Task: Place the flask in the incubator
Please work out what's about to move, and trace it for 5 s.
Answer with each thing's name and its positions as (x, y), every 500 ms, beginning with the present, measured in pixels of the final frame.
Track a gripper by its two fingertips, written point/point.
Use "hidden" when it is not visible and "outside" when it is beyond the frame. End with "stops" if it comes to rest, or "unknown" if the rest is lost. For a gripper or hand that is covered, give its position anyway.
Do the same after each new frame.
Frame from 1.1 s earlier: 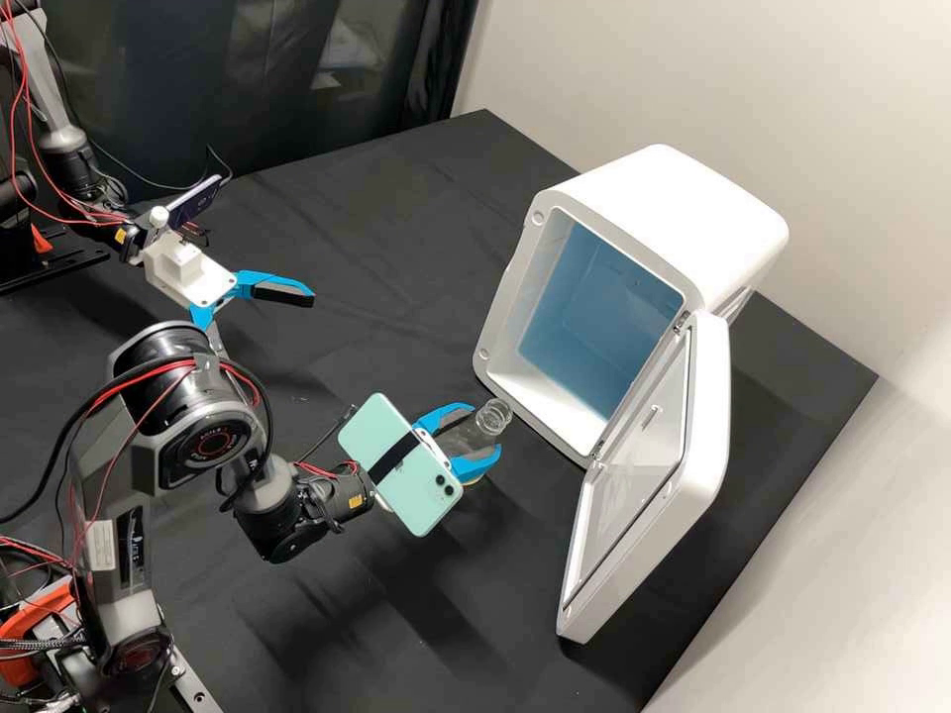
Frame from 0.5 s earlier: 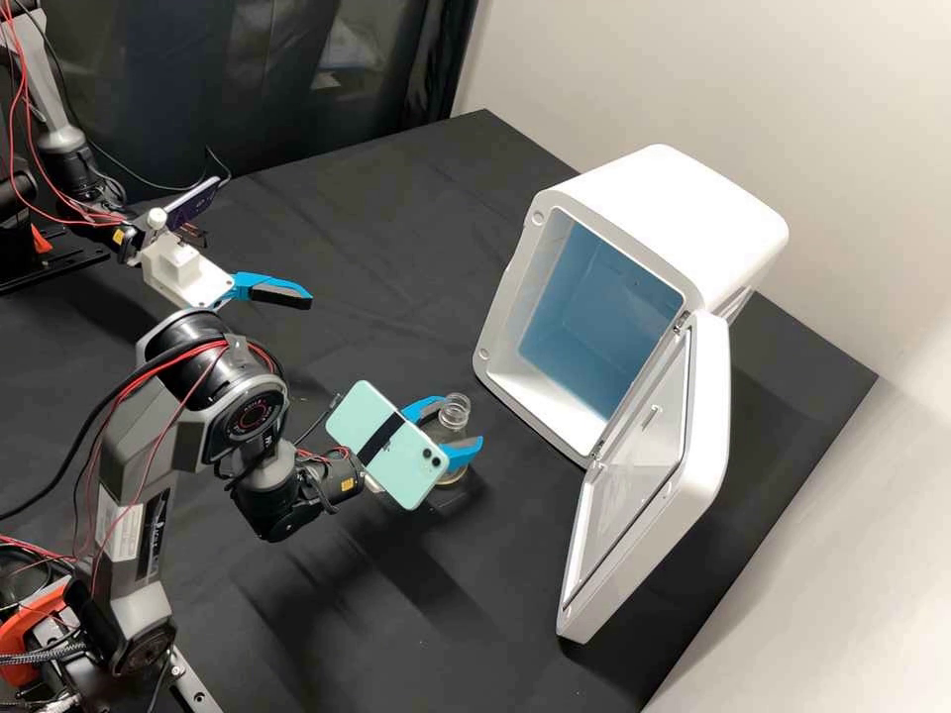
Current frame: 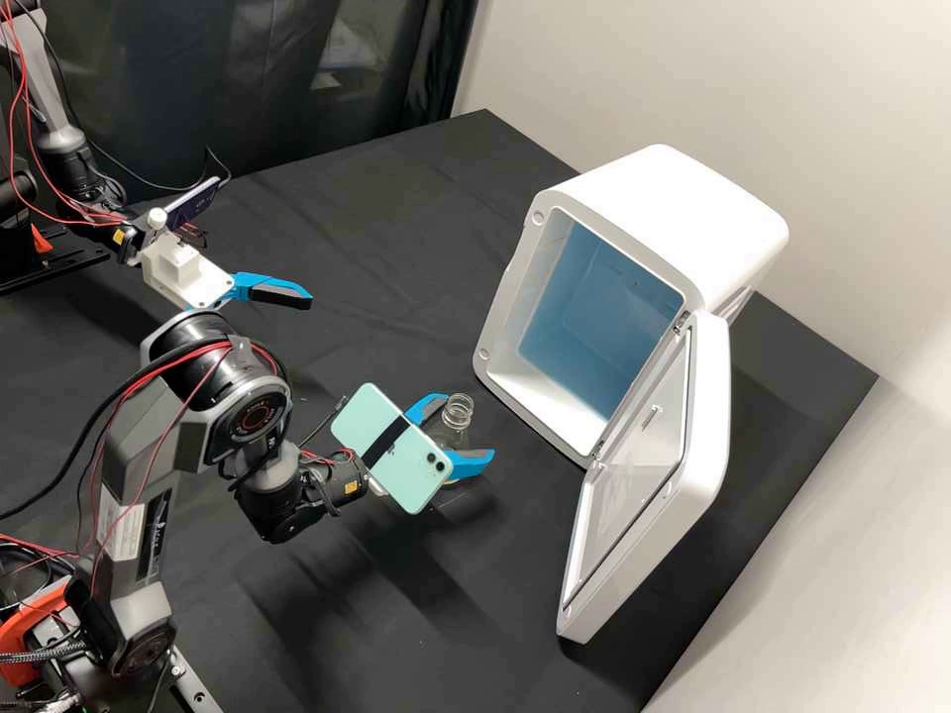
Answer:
clear glass flask: (449, 443) (449, 443) (449, 443) (449, 443) (449, 443) (451, 443) (463, 450) (496, 439) (519, 421) (542, 403) (564, 385)
right gripper: (449, 397)/(495, 453) (437, 392)/(498, 465) (427, 389)/(496, 472) (434, 394)/(493, 465) (445, 401)/(487, 455) (451, 406)/(484, 449) (462, 413)/(493, 454) (499, 399)/(532, 443) (523, 382)/(555, 426) (546, 366)/(578, 409) (568, 350)/(599, 393)

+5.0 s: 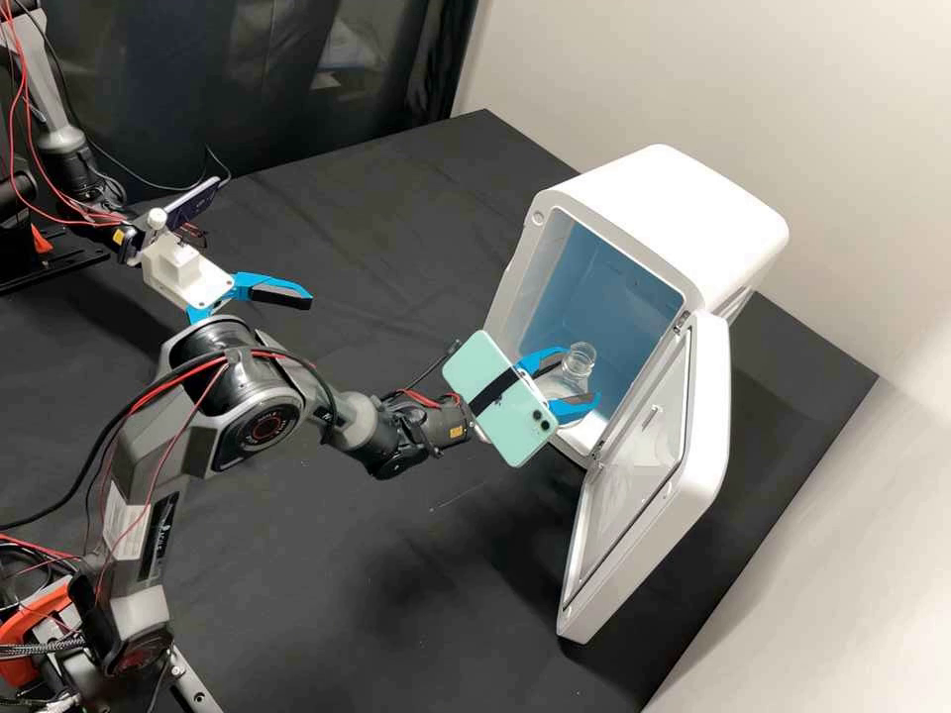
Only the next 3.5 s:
clear glass flask: (563, 386) (575, 372) (583, 361) (576, 361) (572, 361) stops
right gripper: (568, 351)/(599, 394) (575, 340)/(606, 383) (580, 331)/(611, 374) (575, 331)/(606, 372) (571, 332)/(600, 371) (566, 333)/(595, 371) (564, 332)/(596, 375) (549, 324)/(594, 386)

